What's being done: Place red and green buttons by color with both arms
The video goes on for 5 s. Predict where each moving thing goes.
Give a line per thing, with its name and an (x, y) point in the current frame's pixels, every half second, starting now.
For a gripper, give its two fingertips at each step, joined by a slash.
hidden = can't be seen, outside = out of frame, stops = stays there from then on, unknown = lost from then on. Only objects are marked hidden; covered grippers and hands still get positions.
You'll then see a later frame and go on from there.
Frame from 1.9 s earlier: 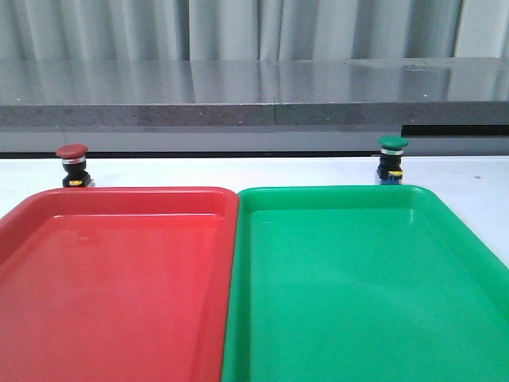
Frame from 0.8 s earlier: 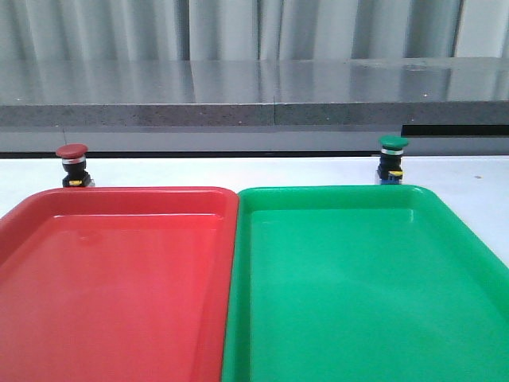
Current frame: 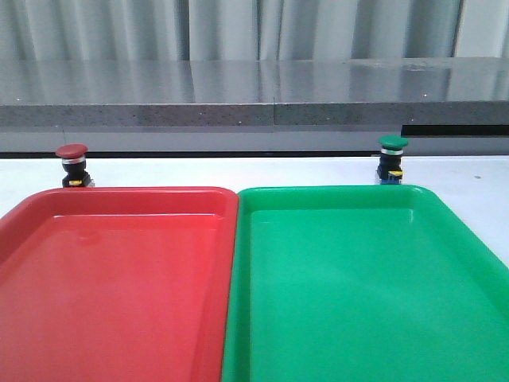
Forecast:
red push button: (76, 173) (76, 173) (76, 173) (76, 173) (76, 173) (76, 173) (76, 173) (78, 158) (83, 147) (89, 136) (89, 176)
robot's left gripper: outside outside outside/(34, 47) (50, 112)/(98, 111) (69, 155)/(113, 154) (72, 160)/(115, 159) (79, 166)/(109, 166) (83, 160)/(105, 159) (84, 100)/(107, 96) (91, 123)/(116, 118) (93, 175)/(119, 170)

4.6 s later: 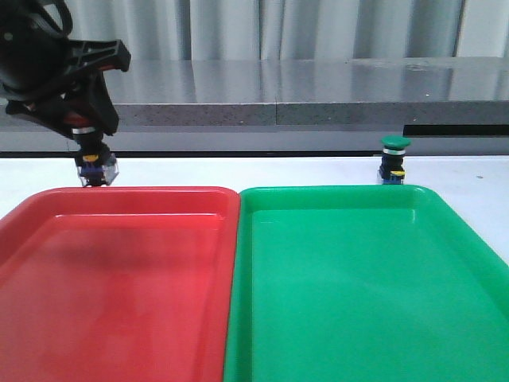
red push button: (91, 150) (88, 183) (87, 208) (84, 216) (79, 217) stops
robot's left gripper: (93, 138)/(119, 133) (91, 179)/(117, 174) (90, 203)/(116, 198) (83, 205)/(123, 198) (78, 192)/(126, 183) (3, 50)/(57, 40) outside outside outside outside outside

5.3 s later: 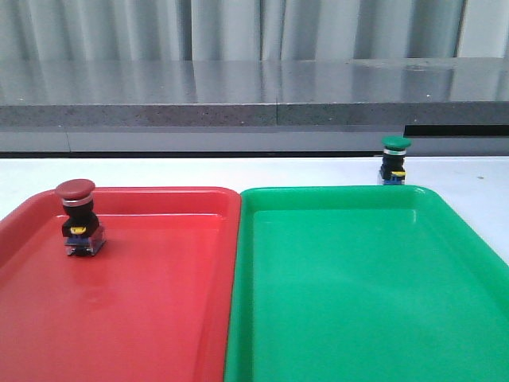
robot's right gripper: outside outside outside outside outside outside outside outside outside (433, 54)/(490, 59) (377, 89)/(421, 91)

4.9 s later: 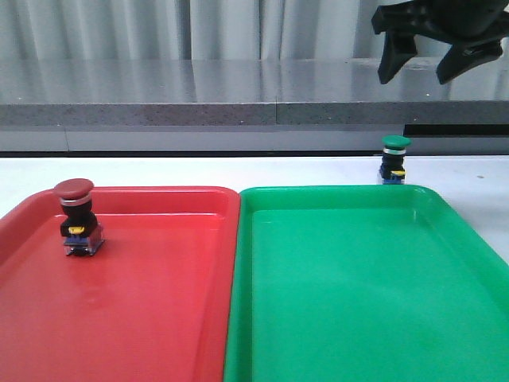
green push button: (392, 164) (392, 164) (392, 164) (395, 149) (402, 113) (393, 105) (377, 153) (377, 200) (374, 204) (374, 210) (375, 209)
robot's right gripper: (383, 79)/(429, 82) (382, 131)/(424, 132) (377, 136)/(418, 137) (371, 153)/(404, 154) (378, 121)/(404, 121) (376, 68)/(405, 69) (349, 140)/(380, 140) (354, 185)/(386, 186) (352, 184)/(384, 185) (351, 192)/(383, 193) (340, 195)/(393, 196)

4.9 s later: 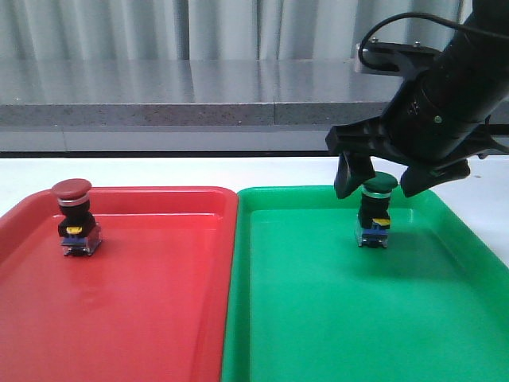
robot's right gripper: (341, 195)/(392, 196) (347, 88)/(403, 94) outside outside outside outside outside outside outside outside outside

